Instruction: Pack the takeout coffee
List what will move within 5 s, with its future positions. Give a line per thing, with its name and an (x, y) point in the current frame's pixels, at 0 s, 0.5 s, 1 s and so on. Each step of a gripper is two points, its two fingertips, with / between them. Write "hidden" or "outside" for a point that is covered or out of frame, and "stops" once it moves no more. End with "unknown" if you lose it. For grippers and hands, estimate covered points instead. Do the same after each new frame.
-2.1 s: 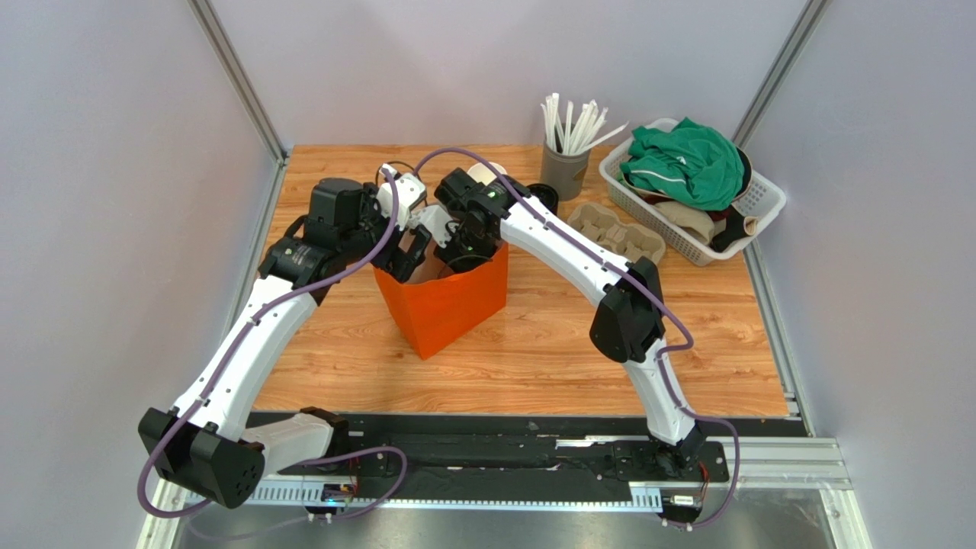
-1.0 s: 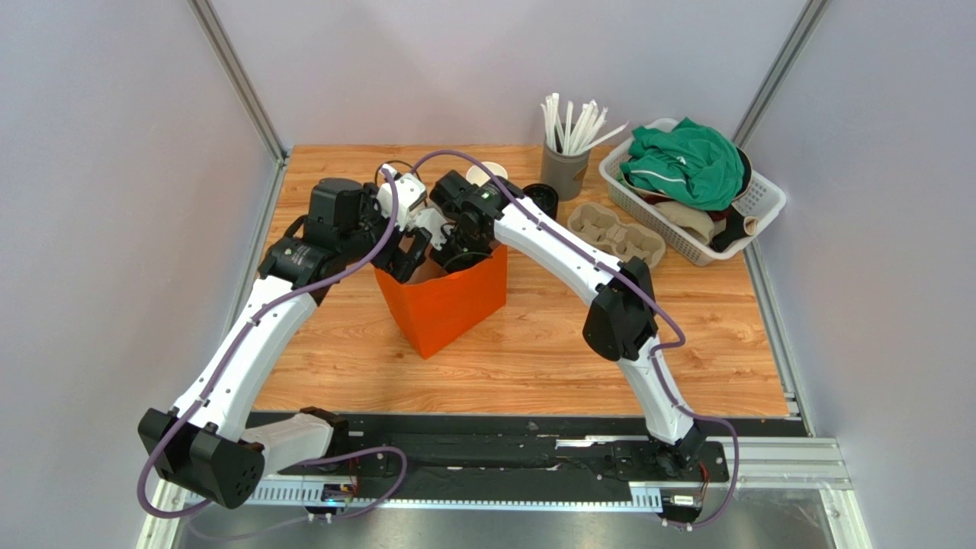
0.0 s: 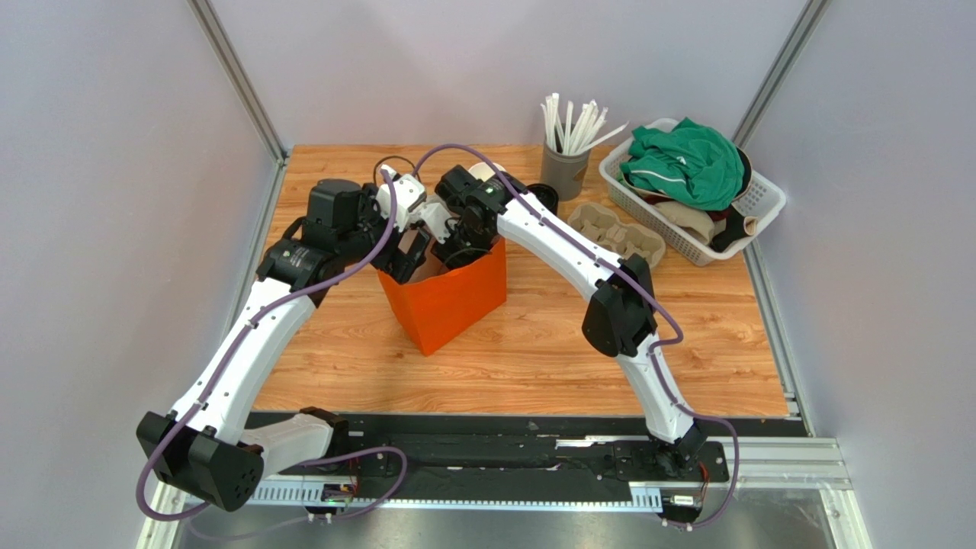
orange paper bag: (442, 281) (443, 281) (444, 281) (445, 281) (445, 280) (443, 277) (442, 275) (442, 278) (442, 278) (460, 266) (490, 246)
robot's left gripper: (391, 228)/(424, 258) (391, 228)/(424, 258) (391, 229)/(424, 259) (390, 229)/(423, 258) (390, 229)/(424, 259) (390, 229)/(423, 259) (408, 243)/(435, 275) (414, 236)/(435, 277) (378, 222)/(408, 259) (366, 221)/(399, 257) (369, 224)/(401, 259)
robot's right gripper: (467, 288)/(470, 284) (466, 289)/(474, 278) (466, 283)/(476, 269) (467, 277)/(477, 261) (466, 255)/(477, 237) (467, 229)/(480, 209) (479, 202)/(495, 183) (485, 211)/(500, 195) (479, 220)/(487, 212) (498, 214)/(498, 213) (553, 201)/(553, 201)

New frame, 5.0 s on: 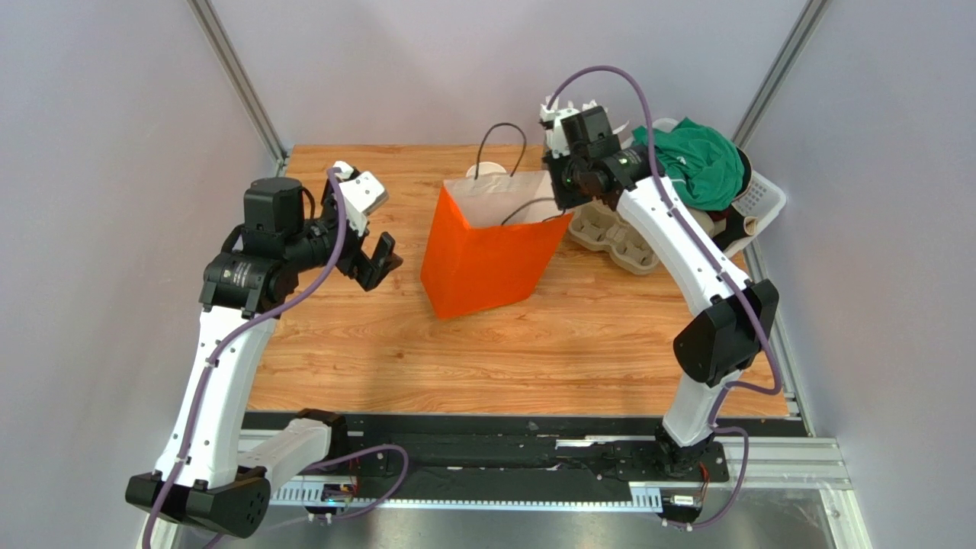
robot's right gripper: (557, 200)/(557, 200) (556, 200)/(557, 200) (551, 201)/(551, 201) (554, 200)/(569, 195) (606, 141)/(624, 141) (606, 130)/(642, 134) (604, 124)/(642, 130) (598, 136)/(629, 142) (607, 135)/(620, 138) (611, 134)/(615, 135) (612, 132)/(613, 132)

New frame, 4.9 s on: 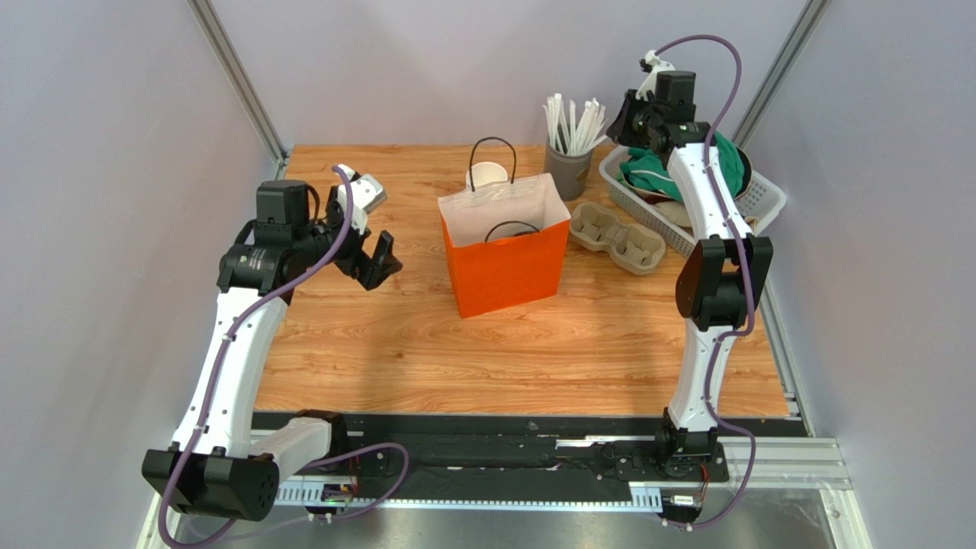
white wrapped straw: (593, 145) (592, 143) (594, 139) (605, 130) (591, 149) (535, 192) (502, 198) (486, 210) (486, 226) hidden hidden
robot's right gripper: (612, 132)/(613, 132) (611, 128)/(613, 128) (615, 121)/(616, 121) (634, 112)/(636, 112) (619, 133)/(621, 133) (561, 171)/(563, 170) (513, 177)/(515, 176) (494, 190)/(496, 189) (485, 204)/(487, 203) (481, 214)/(482, 213) (481, 221)/(482, 219)

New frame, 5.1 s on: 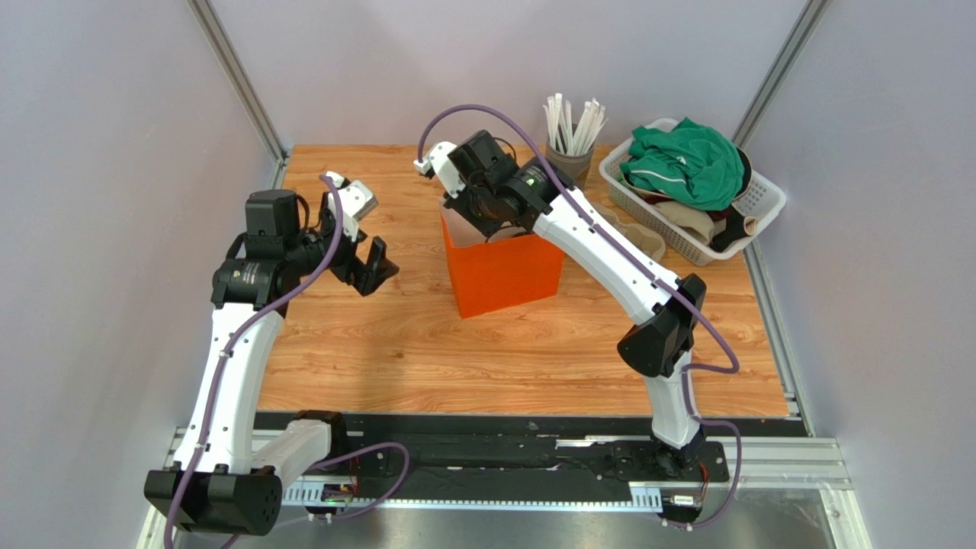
robot's left gripper: (367, 237)/(397, 267) (366, 237)/(397, 267) (366, 238)/(397, 267) (366, 238)/(396, 267) (366, 238)/(397, 267) (364, 238)/(395, 268) (341, 216)/(379, 247) (257, 158)/(319, 179) (222, 142)/(293, 160) (241, 146)/(308, 165) (246, 153)/(312, 171)
robot's right gripper: (481, 221)/(482, 219) (472, 232)/(479, 222) (466, 231)/(479, 212) (462, 202)/(489, 171) (525, 186)/(557, 149) (588, 218)/(627, 191) (635, 196)/(690, 173) (708, 149)/(783, 141) (714, 142)/(791, 135) (707, 143)/(783, 135) (702, 143)/(777, 135)

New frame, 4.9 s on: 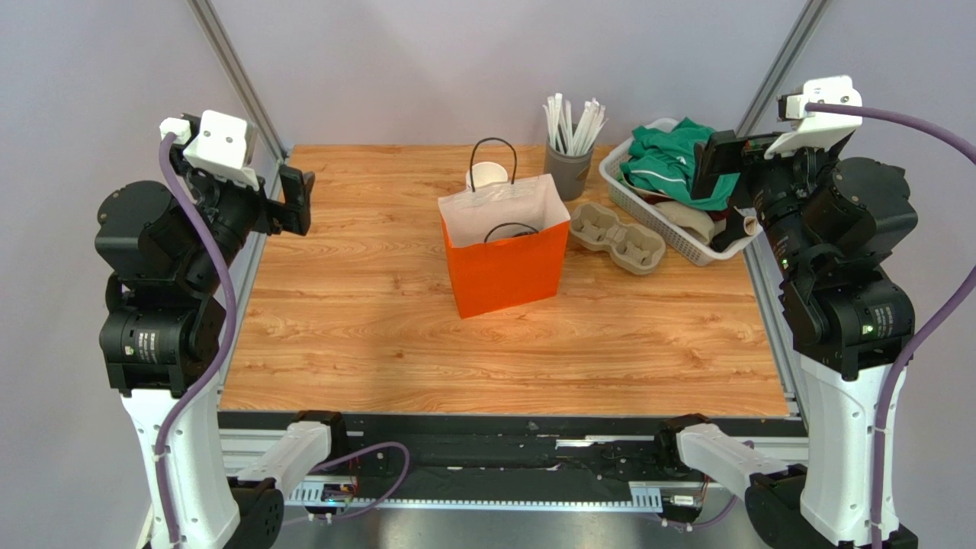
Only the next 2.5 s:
robot's left gripper: (246, 152)/(312, 170) (252, 160)/(316, 176) (256, 165)/(318, 180) stops

